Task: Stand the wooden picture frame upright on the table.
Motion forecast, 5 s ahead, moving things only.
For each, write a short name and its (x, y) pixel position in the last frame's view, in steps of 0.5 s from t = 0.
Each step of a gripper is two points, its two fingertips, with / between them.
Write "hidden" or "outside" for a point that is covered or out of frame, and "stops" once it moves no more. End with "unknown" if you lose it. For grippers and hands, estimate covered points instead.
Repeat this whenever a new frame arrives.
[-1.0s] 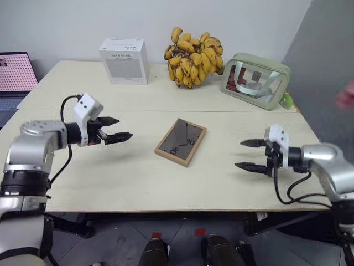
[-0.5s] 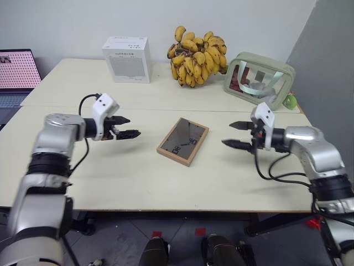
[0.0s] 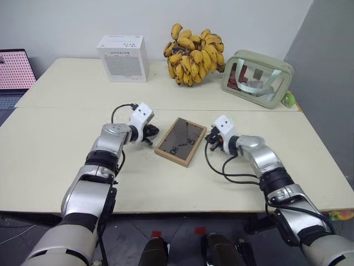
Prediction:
wooden picture frame: (181, 142) (180, 151) (178, 159) (175, 160) (169, 161) (170, 154) (176, 129) (179, 130) (178, 137) (184, 136) (190, 135)
left gripper: (157, 132)/(159, 130) (154, 159)/(154, 156) (161, 183)/(159, 182) (173, 173)/(171, 174) (180, 169)/(177, 175) (175, 168)/(174, 173) (179, 150)/(176, 155) (179, 151)/(176, 157) (178, 152)/(175, 157) (171, 141)/(169, 149) (164, 130)/(163, 141)
right gripper: (205, 139)/(208, 135) (208, 146)/(210, 143) (209, 150)/(210, 147) (198, 150)/(200, 147) (194, 155)/(196, 152) (201, 145)/(204, 141) (177, 119)/(183, 109) (171, 141)/(185, 120) (222, 143)/(229, 114) (216, 133)/(220, 121) (209, 122)/(211, 128)

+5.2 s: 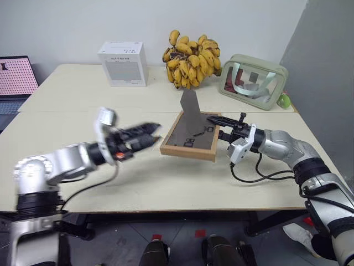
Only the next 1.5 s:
wooden picture frame: (192, 135) (183, 128) (175, 128) (166, 129)
left gripper: (161, 125)/(161, 137) (143, 124)/(137, 128) (145, 137)/(131, 131) (139, 148)/(121, 136)
right gripper: (207, 118)/(207, 131) (205, 130)/(207, 135) (205, 149)/(210, 142) (220, 162)/(226, 147)

